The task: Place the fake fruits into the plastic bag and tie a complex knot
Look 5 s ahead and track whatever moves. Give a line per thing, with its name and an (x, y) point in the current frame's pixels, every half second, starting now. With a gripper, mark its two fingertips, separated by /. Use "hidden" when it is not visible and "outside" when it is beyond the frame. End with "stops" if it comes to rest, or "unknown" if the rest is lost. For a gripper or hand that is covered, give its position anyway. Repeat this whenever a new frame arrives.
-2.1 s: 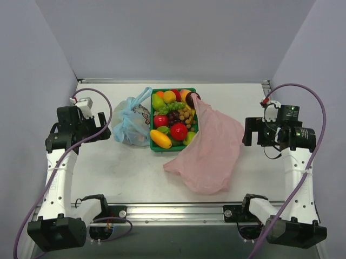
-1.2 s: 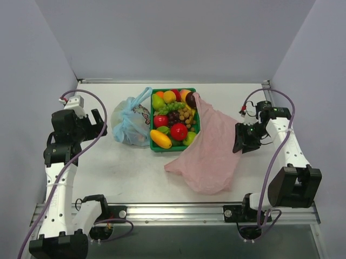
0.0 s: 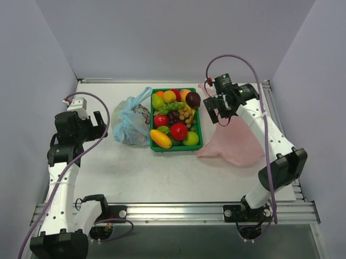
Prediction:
pink plastic bag: (235, 127) (234, 128) (233, 128) (231, 131) (237, 130) (224, 131) (229, 139) (228, 139) (228, 139) stops
long yellow mango: (161, 139) (161, 139) (161, 139) (161, 139) (161, 139) (161, 139) (161, 139) (161, 139) (161, 139) (173, 129) (209, 107)
robot's left gripper: (87, 129)/(106, 126) (85, 131)/(105, 128) (84, 133)/(104, 130) (85, 132)/(105, 130) (94, 127)/(112, 127) (116, 119)/(130, 128) (159, 128)/(165, 146) (163, 130)/(160, 149) (165, 134)/(160, 147) (173, 123)/(172, 137) (207, 104)/(215, 111)
robot's right gripper: (217, 120)/(238, 111) (210, 123)/(229, 115) (212, 129)/(229, 122) (219, 129)/(220, 129) (233, 125)/(235, 125) (228, 128)/(230, 128) (229, 136)/(230, 136) (228, 135)/(229, 135) (227, 135)/(228, 135) (229, 132)/(229, 132) (228, 131)/(229, 131)

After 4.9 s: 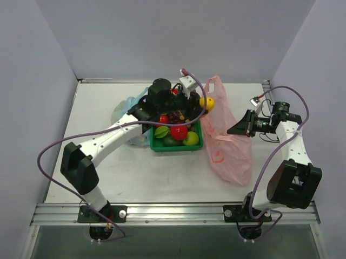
pink plastic bag: (228, 137) (229, 136) (230, 135) (231, 136) (233, 136) (233, 136) (233, 133) (230, 135) stops
long yellow mango: (203, 106) (222, 110) (222, 110) (229, 137) hidden hidden (220, 138) stops
robot's left gripper: (200, 101)/(208, 111) (217, 105)/(227, 108) (216, 107)/(228, 109) (208, 102)/(217, 113) (209, 124)/(204, 142) (223, 129)/(220, 139) (208, 142)/(208, 142) (202, 141)/(192, 158) (179, 116)/(184, 133) (172, 121)/(186, 132) (171, 127)/(187, 134)
robot's right gripper: (228, 131)/(228, 132) (230, 129)/(230, 130) (232, 128)/(232, 129) (234, 129)/(234, 130) (234, 132)/(234, 132) (235, 132)/(235, 132) (247, 123)/(247, 124) (241, 129)/(242, 129) stops

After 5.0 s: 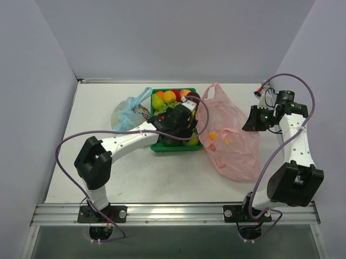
bright red apple: hidden hidden (185, 116) (209, 124) (218, 126) (214, 126) stops
green apple: (190, 139) (190, 139) (190, 139) (190, 139) (190, 139) (190, 139) (190, 139) (190, 139) (191, 139) (191, 139) (194, 131)
robot's left gripper: (171, 126)/(187, 134) (170, 127)/(186, 133) (176, 117)/(192, 124) (212, 108)/(227, 118) (213, 109)/(227, 120) (173, 112)/(186, 119) (180, 136)/(195, 139) (184, 137)/(198, 140) (183, 137)/(198, 140) (184, 139)/(199, 142) (185, 134)/(199, 137)

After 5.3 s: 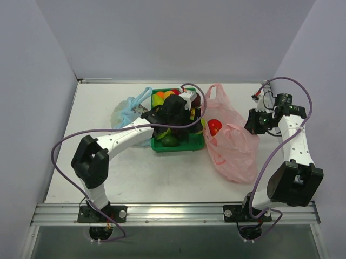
long yellow mango: (221, 139) (221, 139) hidden hidden hidden hidden hidden hidden hidden hidden (230, 144)
green apple: (197, 126) (219, 129) (218, 134) stops
dark green avocado: (170, 141) (170, 141) (170, 141) (170, 141) (170, 141) (170, 141) (170, 141) (180, 130) (200, 122) (226, 126) hidden
robot's left gripper: (189, 124)/(202, 128) (212, 119)/(226, 126) (204, 120)/(218, 129) (160, 121)/(175, 127) (152, 145)/(168, 145) (162, 144)/(178, 143) (162, 144)/(178, 142) (167, 139)/(182, 139) (191, 108)/(206, 112) (214, 125)/(229, 135) (195, 104)/(209, 114)

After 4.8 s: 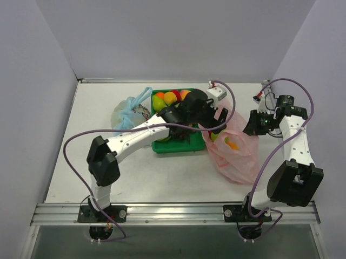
green grape bunch: (171, 108) (171, 108) (171, 108) (171, 109) (171, 109) (170, 109) (168, 104) (169, 117) (165, 119) (167, 116) (169, 114)
robot's left gripper: (211, 115)/(225, 126) (161, 100)/(168, 103) (155, 108)/(166, 116) (162, 103)/(173, 111) (167, 107)/(176, 115) (170, 110)/(174, 114) (168, 102)/(173, 106) (166, 118)/(170, 122) (161, 119)/(167, 122) (162, 114)/(165, 115) (166, 109)/(167, 109)

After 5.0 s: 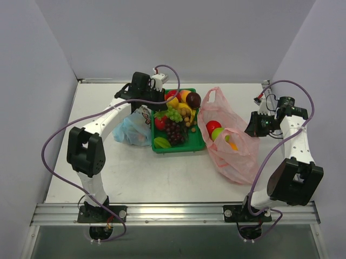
green apple: (219, 135) (219, 135) (220, 136) (224, 139) (225, 140) stops
green grape bunch: (169, 114) (189, 103) (219, 116) hidden hidden hidden hidden hidden hidden hidden hidden
round yellow citrus: (172, 102) (172, 103) hidden (172, 103) (172, 103) (172, 103) (175, 101) (189, 102) (210, 137) stops
robot's left gripper: (166, 108)/(167, 108) (186, 95)/(187, 95) (223, 119)/(227, 123) (196, 97)/(206, 107) (166, 86)/(179, 95) (167, 96)/(179, 105) (169, 100)/(177, 106) (186, 93)/(194, 99) (216, 121)/(225, 130) (200, 92)/(212, 101) (211, 99)/(213, 101)

